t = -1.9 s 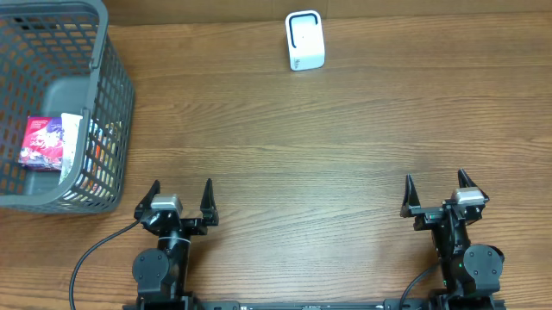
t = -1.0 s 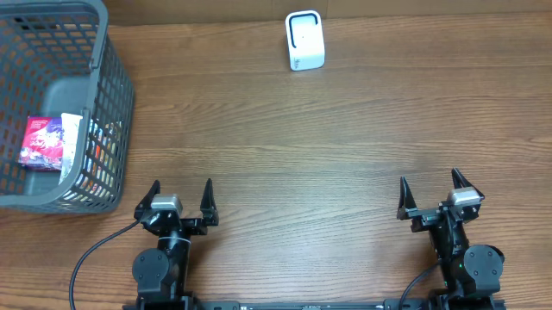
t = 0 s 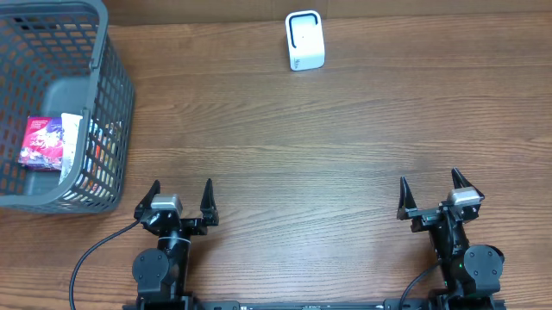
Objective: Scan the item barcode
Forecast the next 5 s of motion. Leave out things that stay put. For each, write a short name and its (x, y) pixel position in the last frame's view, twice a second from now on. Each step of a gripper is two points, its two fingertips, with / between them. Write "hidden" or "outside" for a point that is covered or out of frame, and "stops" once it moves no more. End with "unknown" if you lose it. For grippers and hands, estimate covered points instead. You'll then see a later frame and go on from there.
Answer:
robot's left gripper: (162, 182)/(206, 181) (162, 182)/(206, 181) (162, 182)/(206, 181) (166, 180)/(211, 182) (166, 179)/(212, 183) (160, 183)/(208, 186) (149, 157)/(198, 157) (155, 127)/(205, 133) (75, 61)/(136, 48) outside outside/(46, 105)

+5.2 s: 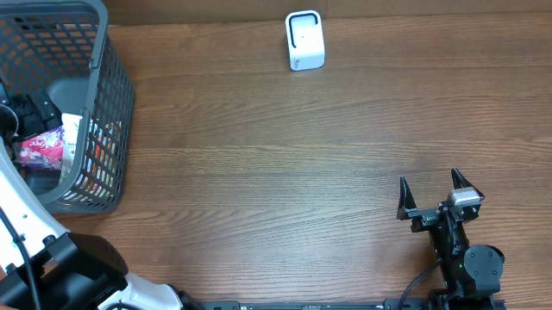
white tube with gold cap: (70, 146) (70, 146) (70, 146) (70, 143) (65, 131) (55, 115) (34, 98) (86, 85) (158, 73) (229, 60) (270, 92)
robot's left gripper: (10, 135)/(58, 114) (38, 141)/(81, 132) (82, 144)/(107, 142) (82, 142)/(98, 141) (62, 122)/(76, 120) (51, 106)/(62, 103) (21, 85)/(35, 82) (24, 57)/(39, 55) (111, 32)/(124, 33) (221, 40)/(232, 45) (293, 74)/(301, 77)

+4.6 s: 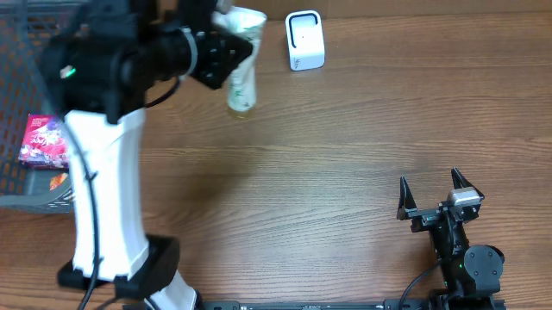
white tube with gold cap: (243, 58) (277, 101) (293, 123) (285, 115) (277, 107) (279, 104) (285, 104) stops
robot's left gripper: (239, 43)/(249, 48) (296, 87)/(304, 90) (301, 119)/(308, 124) (283, 113)/(290, 118) (272, 101)/(280, 105) (294, 112)/(308, 115) (278, 110)/(311, 120) (176, 74)/(236, 64) (5, 134)/(41, 84) (24, 175)/(37, 131) (48, 170)/(62, 134)

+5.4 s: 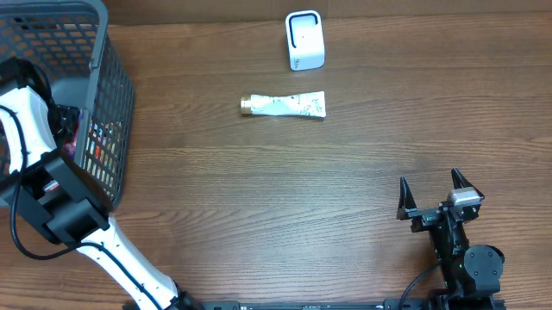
pink and purple soft pack: (56, 139) (56, 140) (55, 141) (56, 141) (58, 140) hidden hidden (23, 99) (44, 133) (65, 164) (67, 165)
robot's left gripper: (59, 165)/(72, 131) (72, 150)/(72, 149) (40, 123)/(40, 123) (1, 136)/(25, 93) (50, 157)/(72, 124) (61, 161)/(82, 129) (78, 151)/(78, 150) (55, 136)/(55, 136) outside outside outside

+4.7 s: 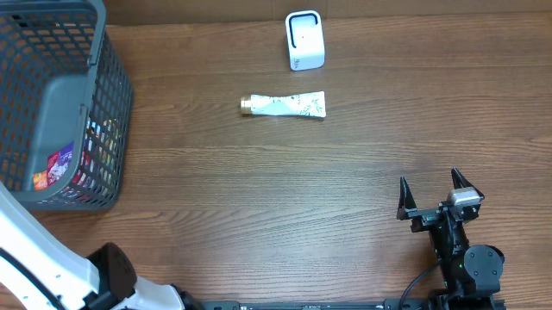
robot's left gripper: outside (47, 90)/(47, 90) (72, 72)/(72, 72) (72, 72)/(72, 72) (61, 79)/(61, 78) (15, 109)/(15, 109) outside/(20, 108) (44, 168)/(73, 134) (59, 166)/(89, 133) (78, 171)/(91, 160) (82, 162)/(83, 162)

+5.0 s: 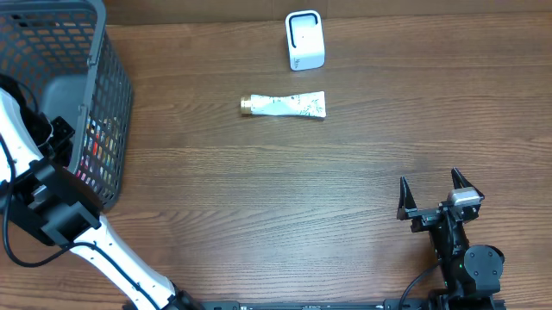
pink and purple soft pack: (69, 162) (101, 106) (134, 50) (243, 107) (352, 164) (342, 174) (354, 157) (352, 183) (347, 187) stops
robot's left gripper: (82, 162)/(83, 162) (18, 105)/(19, 104) (139, 48)/(140, 48) (320, 97)/(320, 98) (354, 163)/(355, 164) (344, 173)/(345, 173) (352, 156)/(352, 157) (347, 173)/(345, 180) (302, 142)/(315, 144) (269, 75)/(303, 83) (19, 120)/(64, 72)

